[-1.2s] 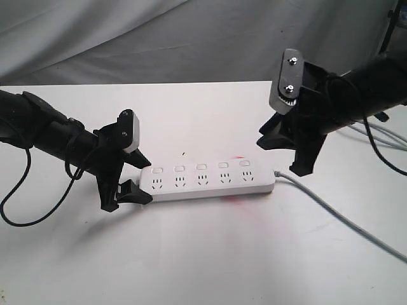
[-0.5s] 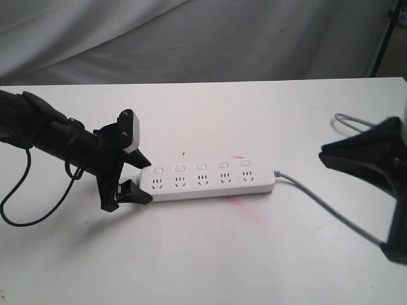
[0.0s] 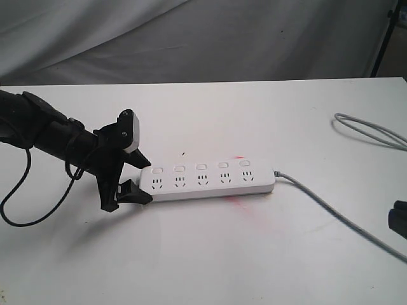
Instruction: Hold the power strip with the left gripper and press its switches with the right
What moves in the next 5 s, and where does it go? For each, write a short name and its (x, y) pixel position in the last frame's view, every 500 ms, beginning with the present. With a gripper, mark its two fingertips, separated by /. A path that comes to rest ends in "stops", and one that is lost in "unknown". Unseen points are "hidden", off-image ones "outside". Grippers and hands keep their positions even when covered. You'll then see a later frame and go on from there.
robot's left gripper: (150, 159)/(154, 190) (150, 159)/(154, 190) (150, 159)/(154, 190) (150, 159)/(154, 190) (150, 159)/(154, 190) (150, 159)/(154, 190) (150, 159)/(153, 190) (148, 156)/(152, 195) (117, 99)/(139, 142) outside/(103, 33) outside/(72, 6)
robot's right gripper: (394, 199)/(394, 199) outside outside outside outside stops

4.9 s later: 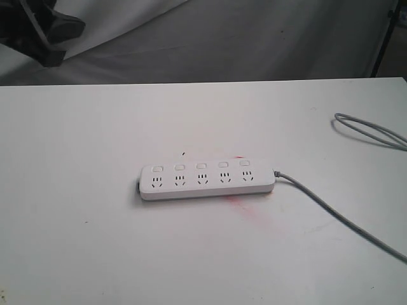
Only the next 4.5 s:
robot's left gripper: outside/(75, 2) (82, 27)/(82, 28) outside outside outside outside outside stops

